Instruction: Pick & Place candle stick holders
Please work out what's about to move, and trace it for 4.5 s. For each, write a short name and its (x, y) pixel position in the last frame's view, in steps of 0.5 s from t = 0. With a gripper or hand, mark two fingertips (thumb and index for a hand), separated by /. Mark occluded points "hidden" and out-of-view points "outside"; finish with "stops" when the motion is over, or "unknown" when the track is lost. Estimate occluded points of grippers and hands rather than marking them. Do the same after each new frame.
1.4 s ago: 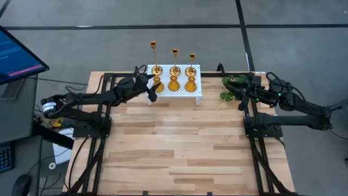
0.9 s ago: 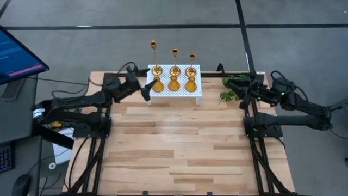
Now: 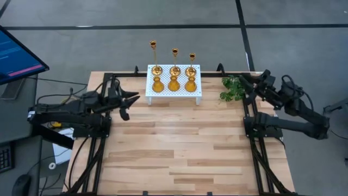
left gripper: (140, 96)/(139, 93) (141, 104)/(141, 102) (143, 112)/(143, 110) (145, 116)/(145, 115) (143, 116)/(143, 115) (140, 118)/(140, 117) (140, 121)/(140, 120) (142, 122)/(142, 121) (142, 123)/(142, 122) (139, 111)/(139, 110)
right gripper: (239, 78)/(243, 75) (233, 87)/(236, 84) (225, 98)/(227, 94) (218, 106)/(219, 102) stops
human hand: outside outside outside outside outside outside outside (1, 183)/(16, 181) (11, 180)/(26, 176) (13, 182)/(28, 176)

